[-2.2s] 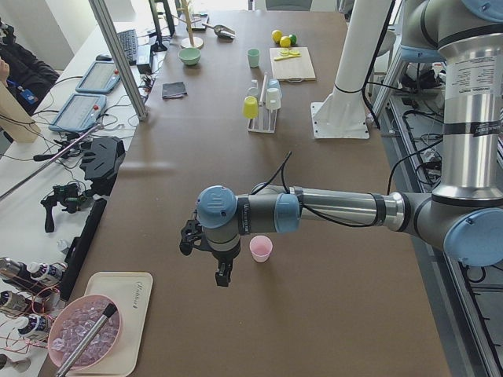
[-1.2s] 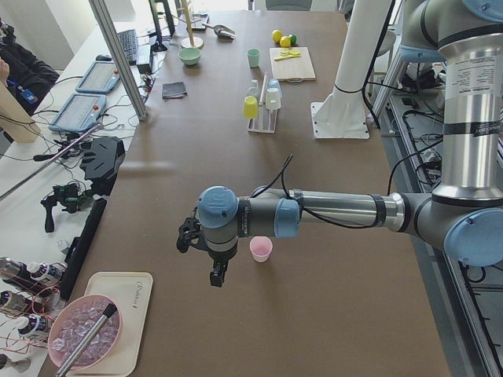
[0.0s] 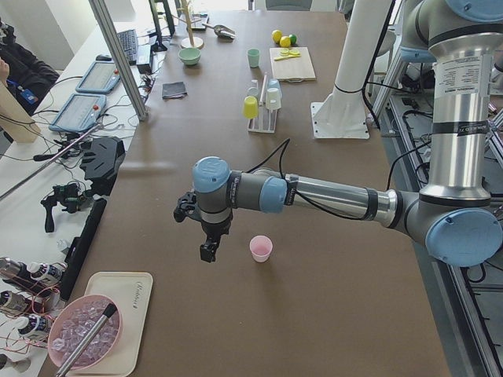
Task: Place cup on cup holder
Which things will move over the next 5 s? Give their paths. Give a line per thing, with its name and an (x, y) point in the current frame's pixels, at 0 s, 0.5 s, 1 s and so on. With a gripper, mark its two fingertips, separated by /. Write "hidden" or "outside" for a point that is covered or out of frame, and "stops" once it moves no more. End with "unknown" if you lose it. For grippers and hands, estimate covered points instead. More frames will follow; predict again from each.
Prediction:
robot's left gripper: (212, 259)/(225, 235) (209, 251)/(223, 228) (206, 244)/(222, 222) (205, 230)/(223, 212) (213, 224)/(233, 211) (227, 229)/(250, 221) (235, 230)/(259, 225) (237, 232)/(262, 228) (246, 231)/(270, 226) (252, 231)/(275, 228) (245, 235)/(269, 233)
robot's right gripper: (253, 4)/outside (253, 4)/outside (253, 3)/outside (249, 2)/outside (242, 4)/outside (241, 7)/outside (238, 14)/(234, 6) (237, 22)/(232, 14) (238, 32)/(232, 23) (243, 41)/(235, 32) (252, 47)/(243, 38)

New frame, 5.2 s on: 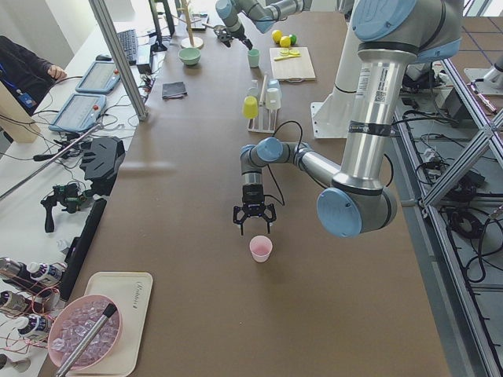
robot's left gripper: (244, 236)/(268, 235) (245, 237)/(269, 236) (246, 241)/(270, 239) (247, 247)/(271, 246) (249, 255)/(273, 253) (248, 255)/(272, 254) (248, 255)/(272, 254) (249, 258)/(273, 257) (249, 262)/(274, 261) stops
robot's right gripper: (251, 50)/(242, 42) (249, 57)/(238, 49) (249, 61)/(239, 54) (251, 63)/(241, 56) (255, 60)/(244, 54) (256, 60)/(245, 54) (259, 60)/(248, 54) stops

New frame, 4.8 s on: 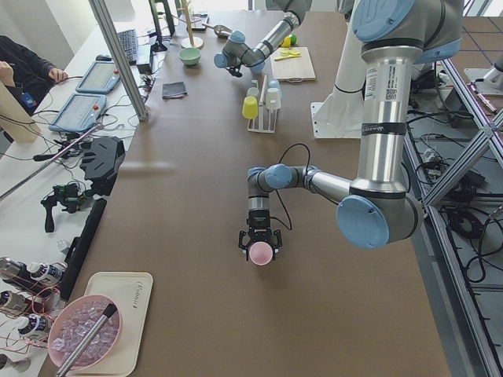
pink cup: (260, 253) (262, 257) (259, 255) (257, 253) (249, 243) (233, 225) (218, 207) (215, 196) (214, 185) (212, 176) (210, 174)
green cup: hidden hidden hidden hidden (239, 48) (233, 49) (227, 50) (226, 49) (225, 47) (227, 47) (239, 53)
robot's left gripper: (248, 261)/(273, 261) (249, 265)/(273, 265) (249, 265)/(272, 265) (249, 263)/(267, 264) (236, 253)/(255, 253) (224, 242)/(243, 241) (207, 214)/(226, 214) (200, 192)/(219, 194) (203, 177)/(220, 179) (200, 177)/(217, 179) (198, 177)/(214, 178)
robot's right gripper: (260, 59)/(251, 55) (257, 54)/(249, 50) (256, 51)/(247, 46) (252, 48)/(243, 43) (245, 51)/(236, 48) (238, 55)/(229, 53) (235, 54)/(225, 53) (229, 54)/(219, 52) (226, 47)/(216, 46) (237, 54)/(226, 53) (248, 58)/(236, 58)

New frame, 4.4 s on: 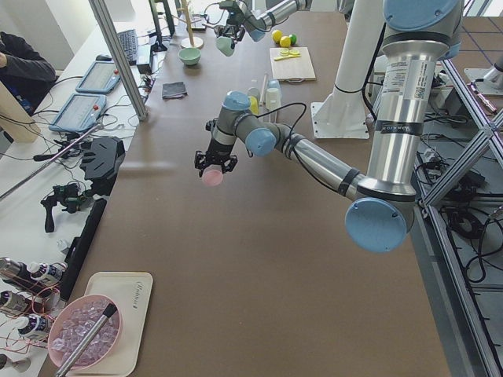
pink cup: (212, 177) (211, 175) (214, 166) (222, 152) hidden hidden hidden hidden hidden hidden hidden
green cup: (225, 46) (237, 52) (246, 58) (248, 63) (248, 66) (248, 69) (250, 71) (251, 72) (252, 73) (253, 74) (254, 78)
robot's left gripper: (201, 176)/(218, 178) (198, 179)/(214, 180) (202, 164)/(218, 165) (234, 127)/(250, 128) (261, 106)/(276, 108) (268, 91)/(283, 93) (269, 83)/(284, 86) (269, 83)/(283, 85) (273, 87)/(287, 90) (270, 88)/(284, 91) (269, 90)/(282, 93)
robot's right gripper: (235, 52)/(223, 51) (246, 58)/(234, 57) (253, 61)/(240, 60) (256, 69)/(243, 68) (254, 71)/(241, 69) (255, 73)/(242, 70) (255, 74)/(243, 72) (257, 77)/(245, 74) (258, 77)/(246, 74) stops

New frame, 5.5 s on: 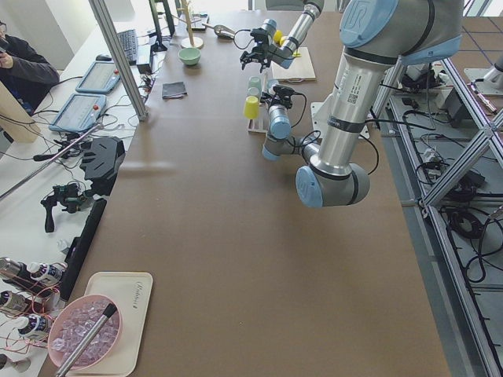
robot's left gripper: (268, 92)/(282, 95) (268, 93)/(281, 96) (268, 93)/(281, 96) (267, 93)/(282, 97) (265, 93)/(283, 97) (265, 87)/(283, 91) (257, 87)/(276, 90) (240, 105)/(259, 106) (225, 135)/(244, 133) (216, 170)/(234, 161) (219, 214)/(231, 194)
robot's right gripper: (260, 73)/(243, 70) (261, 60)/(245, 59) (257, 44)/(245, 44) (247, 33)/(241, 30) (243, 16)/(242, 10) (251, 7)/(252, 1) (252, 5)/outside (253, 5)/outside (255, 4)/outside (253, 5)/outside (251, 5)/outside

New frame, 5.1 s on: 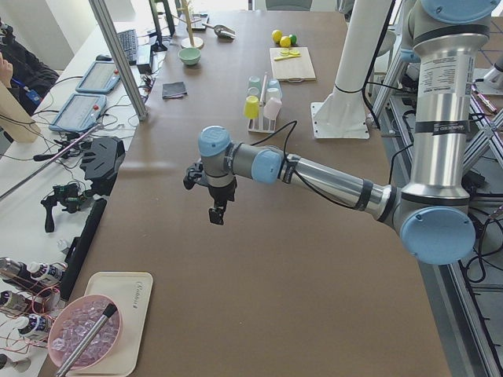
robot's left gripper: (220, 222)/(231, 201) (237, 270)/(242, 242) (236, 275)/(243, 246) (234, 272)/(242, 244) (235, 275)/(242, 247) (238, 277)/(244, 249) (237, 277)/(244, 249) (236, 279)/(243, 251) stops

